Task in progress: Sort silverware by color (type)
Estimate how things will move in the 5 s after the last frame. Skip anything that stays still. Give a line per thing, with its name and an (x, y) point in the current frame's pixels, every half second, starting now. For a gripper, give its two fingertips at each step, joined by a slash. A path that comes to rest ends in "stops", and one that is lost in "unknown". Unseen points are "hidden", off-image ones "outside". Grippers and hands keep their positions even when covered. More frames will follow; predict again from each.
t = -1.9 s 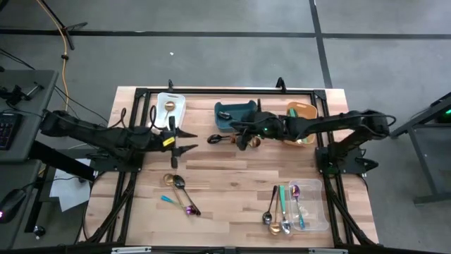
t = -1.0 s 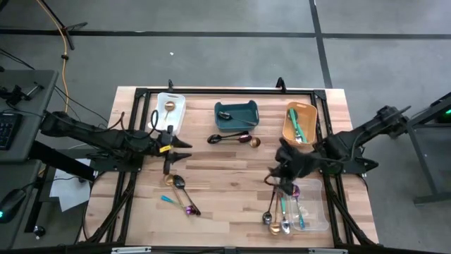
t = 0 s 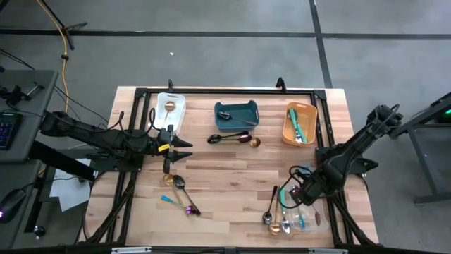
large black spoon: (186, 194) (186, 194) (186, 194) (186, 194) (186, 194) (186, 194) (186, 194) (186, 194) (186, 194) (186, 190) (187, 173)
robot's left gripper: (193, 146)/(193, 153) (193, 146)/(193, 153) (193, 146)/(193, 153) (192, 149)/(192, 157) (193, 152)/(193, 159) (192, 153)/(191, 160) (192, 160)/(190, 168) (189, 182)/(185, 189) (188, 189)/(184, 195) (188, 190)/(186, 192) (191, 181)/(191, 181)
robot's right gripper: (306, 192)/(306, 192) (300, 197)/(304, 195) (259, 187)/(262, 181) (224, 159)/(226, 152) (218, 154)/(220, 147) (220, 161)/(220, 153) (220, 160)/(220, 152) (223, 164)/(223, 156) stops

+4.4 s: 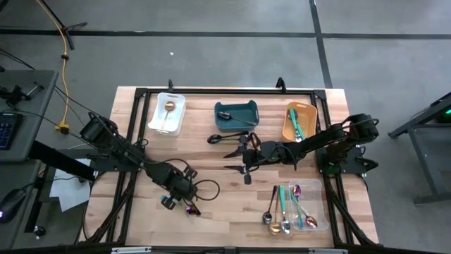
large black spoon: (186, 194) (187, 176) (188, 158) (190, 143) (193, 136) (194, 135) (195, 133) (213, 112) (230, 112) stops
robot's left gripper: (188, 190)/(185, 194) (190, 184)/(190, 184) (190, 162)/(190, 162) (193, 141)/(193, 141) (198, 132)/(198, 132) (200, 132)/(200, 132) (201, 129)/(201, 129) (217, 103)/(217, 103) (236, 110)/(236, 110) (231, 114)/(231, 114) (228, 106)/(227, 110)

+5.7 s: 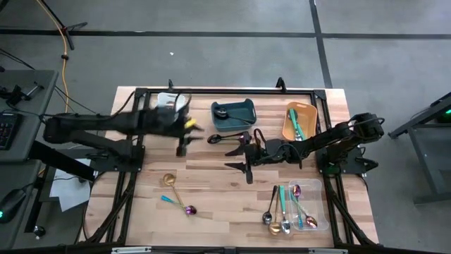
gold spoon: (176, 193) (176, 193) (176, 193) (177, 193) (181, 184) (191, 163) (195, 152) (195, 148) (189, 126) (179, 99) (168, 108)
robot's left gripper: (204, 130)/(204, 137) (187, 172)/(185, 178) (176, 191)/(172, 196) (178, 187)/(175, 192) (178, 184)/(178, 185) (195, 162)/(195, 162) (206, 141)/(206, 141) (206, 141)/(206, 141) (201, 124)/(201, 124) (175, 102)/(175, 102) (167, 109)/(167, 110)

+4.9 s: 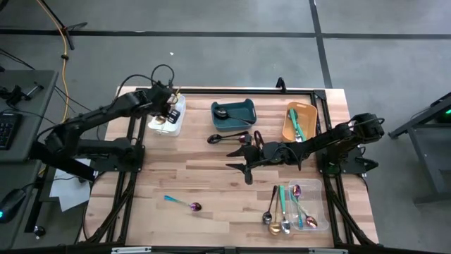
iridescent spoon with purple bowl and blue handle: (184, 203) (184, 203) (184, 203) (184, 203) (184, 203) (184, 203) (184, 203) (185, 202) (193, 184) (203, 161) (211, 143)
robot's left gripper: (168, 108)/(168, 108) (166, 114)/(166, 114) (164, 112)/(167, 115) (181, 102)/(184, 106) (189, 149)/(188, 155) (186, 192)/(184, 198) (187, 201)/(184, 206) (185, 197)/(184, 201) (192, 174)/(192, 174) (201, 145)/(201, 145) (213, 141)/(213, 141)
robot's right gripper: (226, 164)/(226, 156) (226, 164)/(226, 157) (226, 164)/(226, 157) (226, 164)/(226, 157) (226, 164)/(226, 157) (226, 165)/(227, 157) (226, 165)/(227, 157) (226, 165)/(227, 157) (226, 165)/(226, 157) (226, 151)/(229, 145) (214, 140)/(219, 134)

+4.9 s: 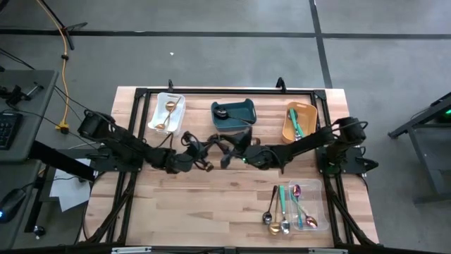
iridescent spoon with purple bowl and blue handle: (211, 143) (213, 143) (217, 145) (270, 171) (295, 192) (301, 202) stops
robot's left gripper: (214, 141)/(214, 141) (214, 139)/(214, 139) (213, 143)/(215, 145) (206, 147)/(208, 152) (203, 156)/(202, 162) (203, 156)/(202, 162) (203, 156)/(202, 162) (202, 155)/(201, 160) (201, 157)/(201, 162) (201, 157)/(201, 162) (200, 166)/(198, 171)
robot's right gripper: (216, 141)/(220, 136) (215, 135)/(221, 131) (221, 132)/(221, 132) (253, 154)/(254, 154) (304, 186)/(304, 186) (303, 190)/(303, 190) (303, 194)/(305, 192) (270, 180)/(274, 175) (253, 143)/(258, 139) stops

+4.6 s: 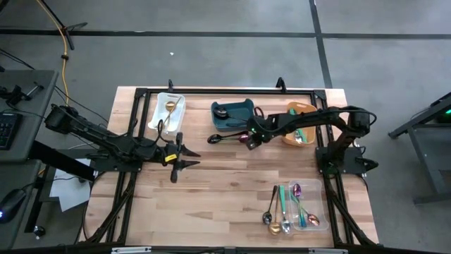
gold spoon: (244, 141) (243, 141) (243, 141) (239, 148) (230, 166) (229, 169) (232, 164) (234, 148) (213, 138) (192, 128) (171, 118)
robot's left gripper: (201, 157)/(200, 162) (200, 166)/(198, 171) (199, 165)/(197, 170) (195, 164)/(194, 169) (209, 165)/(207, 173) (227, 163)/(226, 172) (235, 161)/(234, 163) (231, 149)/(230, 149) (224, 156)/(224, 156) (202, 118)/(202, 118) (176, 114)/(176, 114)
robot's right gripper: (254, 141)/(259, 138) (255, 142)/(260, 140) (254, 148)/(255, 146) (261, 162)/(261, 162) (252, 166)/(252, 166) (250, 159)/(250, 159) (251, 158)/(251, 157) (261, 153)/(265, 149) (273, 148)/(277, 144) (261, 147)/(264, 144) (260, 145)/(263, 142)

